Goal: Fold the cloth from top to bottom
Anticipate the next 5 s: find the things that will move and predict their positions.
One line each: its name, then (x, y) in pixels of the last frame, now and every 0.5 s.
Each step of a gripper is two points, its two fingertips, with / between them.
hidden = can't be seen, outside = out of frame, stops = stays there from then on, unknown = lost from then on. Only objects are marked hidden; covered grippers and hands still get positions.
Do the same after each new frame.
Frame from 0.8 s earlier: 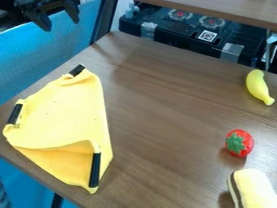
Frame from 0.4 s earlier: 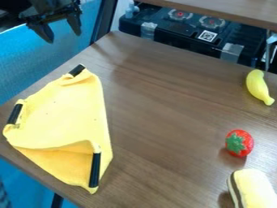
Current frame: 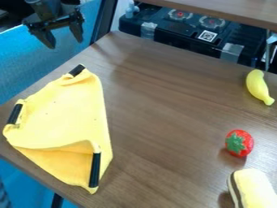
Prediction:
yellow cloth with black edge strips: (64, 129) (64, 129) (64, 129) (64, 129) (64, 129) (64, 127) (65, 128) (65, 132) (65, 137) (64, 147) (64, 153)
black robot gripper: (53, 48)/(81, 42) (54, 57)/(82, 52) (56, 65)/(82, 63) (59, 73)/(82, 71) (68, 75)/(78, 75) (76, 69)/(81, 69) (75, 78)/(80, 75) (69, 98)/(75, 94) (62, 119)/(69, 115) (56, 142)/(65, 138) (53, 159)/(69, 162)

